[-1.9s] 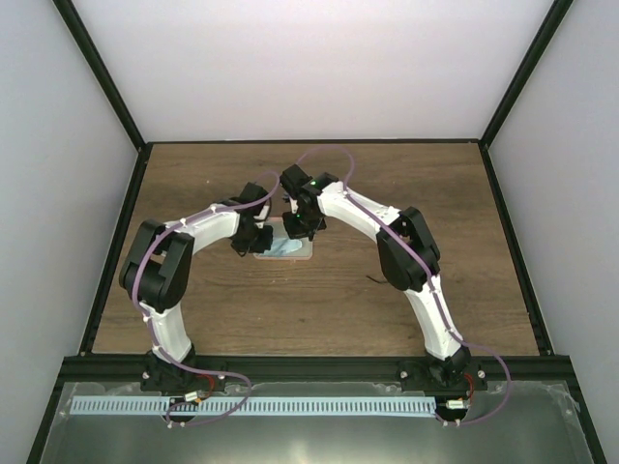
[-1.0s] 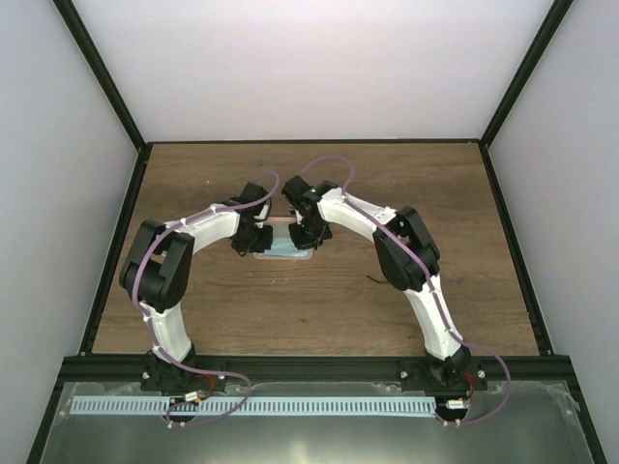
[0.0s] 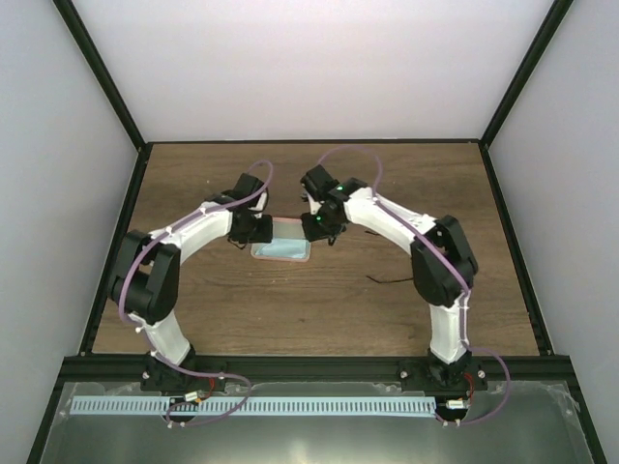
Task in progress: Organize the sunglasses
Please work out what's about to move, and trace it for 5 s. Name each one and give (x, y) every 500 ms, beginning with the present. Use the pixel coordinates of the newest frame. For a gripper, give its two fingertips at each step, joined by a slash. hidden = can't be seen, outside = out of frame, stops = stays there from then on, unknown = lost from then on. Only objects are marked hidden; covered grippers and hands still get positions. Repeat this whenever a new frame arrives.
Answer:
dark sunglasses: (402, 255) (402, 255) (402, 255) (400, 255) (398, 249) (394, 248) (392, 251) (390, 251) (389, 252) (389, 252) (385, 240)
robot's left gripper: (259, 237)/(271, 236) (272, 243)/(283, 243) (305, 242)/(315, 243) (307, 242)/(316, 244) (318, 232)/(327, 234) (343, 203)/(353, 204) (359, 213)/(368, 214) (371, 250)/(380, 253) (361, 241)/(387, 250) (337, 233)/(365, 238) (317, 238)/(335, 234)
robot's right gripper: (308, 236)/(319, 233) (384, 217)/(400, 219) (409, 243)/(426, 246) (411, 254)/(423, 256) (414, 254)/(417, 254) (411, 249)/(413, 250) (403, 257)/(404, 257) (401, 255)/(402, 256) (401, 256)/(402, 256) (401, 253)/(402, 253) (398, 244)/(399, 245)

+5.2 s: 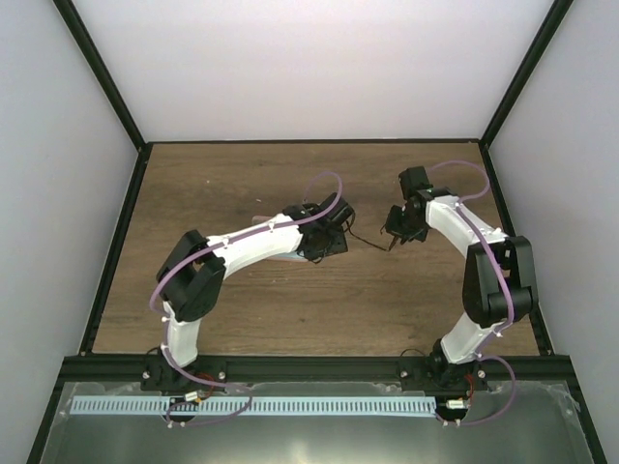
pink glasses case: (281, 239) (281, 239) (281, 239) (281, 239) (281, 239) (281, 239) (281, 239) (281, 239) (281, 243) (283, 254) (288, 260)
light blue cleaning cloth: (281, 248) (281, 248) (281, 248) (281, 248) (281, 248) (281, 248) (281, 248) (281, 248) (283, 252) (288, 260) (294, 263)
dark sunglasses: (382, 231) (377, 236) (373, 245) (371, 253) (367, 259) (362, 265) stops
robot's left gripper: (322, 250)/(340, 245) (341, 243)/(359, 238) (350, 248)/(368, 245) (344, 256)/(362, 253) (343, 255)/(361, 254) (344, 255)/(362, 254) (305, 207)/(336, 206) (226, 198)/(258, 195) (229, 209)/(261, 209) (231, 237)/(263, 238) (233, 252)/(265, 252)
robot's right gripper: (396, 233)/(397, 234) (382, 239)/(383, 239) (374, 250)/(375, 250) (366, 257)/(371, 258) (364, 264)/(377, 267) (371, 262)/(387, 266) (372, 258)/(384, 261) (365, 249)/(377, 252) (368, 255)/(381, 258) (368, 255)/(381, 258) (362, 256)/(376, 262)

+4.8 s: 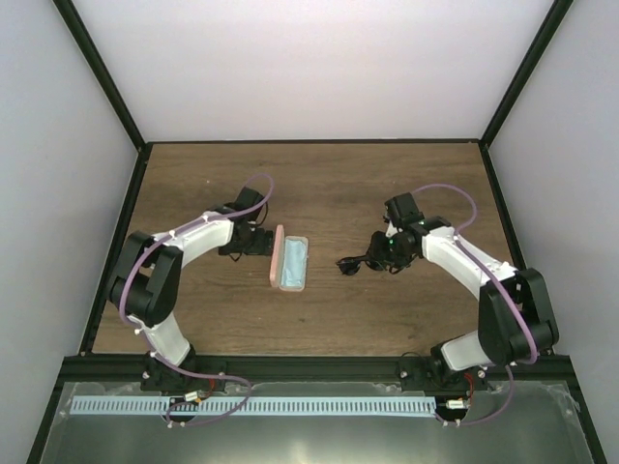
dark sunglasses: (362, 264) (362, 264) (362, 264) (360, 260) (356, 258) (338, 252) (307, 253) (295, 258) (298, 264) stops
robot's left gripper: (234, 248)/(267, 249) (232, 251)/(265, 251) (232, 249)/(265, 250) (233, 241)/(266, 243) (231, 242)/(263, 242) (230, 243)/(262, 243) (227, 251)/(259, 250) (224, 257)/(257, 257) stops
robot's right gripper: (366, 255)/(381, 260) (354, 256)/(369, 267) (353, 252)/(364, 266) (353, 252)/(360, 262) (356, 258)/(358, 259) (341, 251)/(342, 251) (306, 251)/(308, 251) (293, 256)/(295, 256) (294, 266)/(296, 266) (288, 266)/(301, 266) (304, 275)/(307, 275)

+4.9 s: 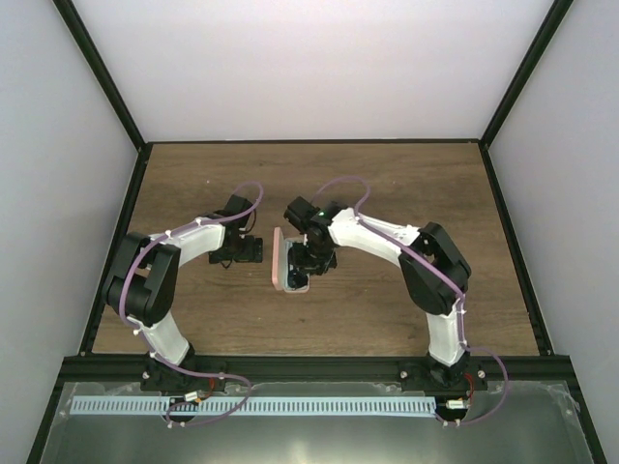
pink glasses case: (290, 262) (290, 262) (291, 262) (290, 262) (292, 262) (299, 261) (300, 261) (302, 263) (306, 266) (310, 269) (310, 269)
robot's left gripper: (225, 257)/(257, 256) (225, 257)/(257, 256) (223, 257)/(255, 257) (222, 250)/(255, 250) (239, 253)/(272, 257) (249, 253)/(281, 257) (254, 251)/(285, 258) (256, 247)/(286, 258) (261, 247)/(291, 260) (262, 237)/(296, 239) (220, 246)/(252, 237)
robot's right gripper: (303, 273)/(309, 273) (301, 278)/(301, 278) (300, 279)/(301, 279) (321, 257)/(323, 257) (325, 263)/(326, 263) (315, 263)/(316, 263) (317, 264)/(317, 264) (317, 264)/(317, 264) (319, 266)/(320, 266) (316, 243)/(334, 247) (287, 258)/(321, 257)

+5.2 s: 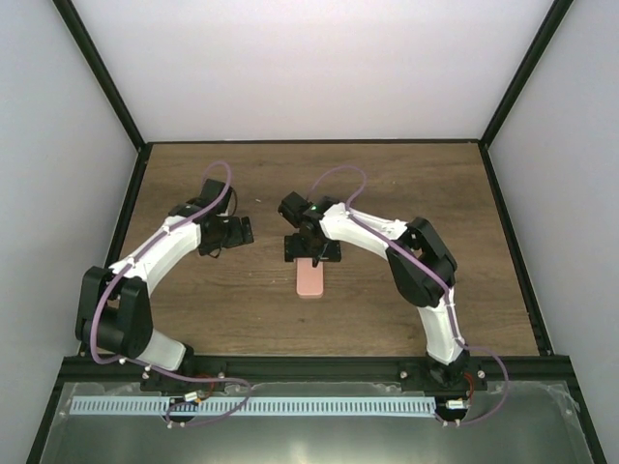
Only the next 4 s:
pink glasses case: (310, 269) (313, 270) (323, 285) (327, 298) stops
robot's left gripper: (218, 244)/(250, 236) (220, 253)/(252, 246) (220, 256)/(252, 251) (209, 227)/(240, 222) (188, 229)/(223, 224) (170, 218)/(205, 210) (166, 214)/(199, 207) (168, 216)/(202, 211) (169, 215)/(203, 211)
robot's right gripper: (293, 259)/(327, 259) (301, 267)/(326, 268) (311, 287)/(337, 288) (329, 225)/(368, 229) (409, 217)/(444, 225) (426, 204)/(459, 216) (426, 211)/(460, 221) (404, 217)/(438, 216) (402, 215)/(437, 213)

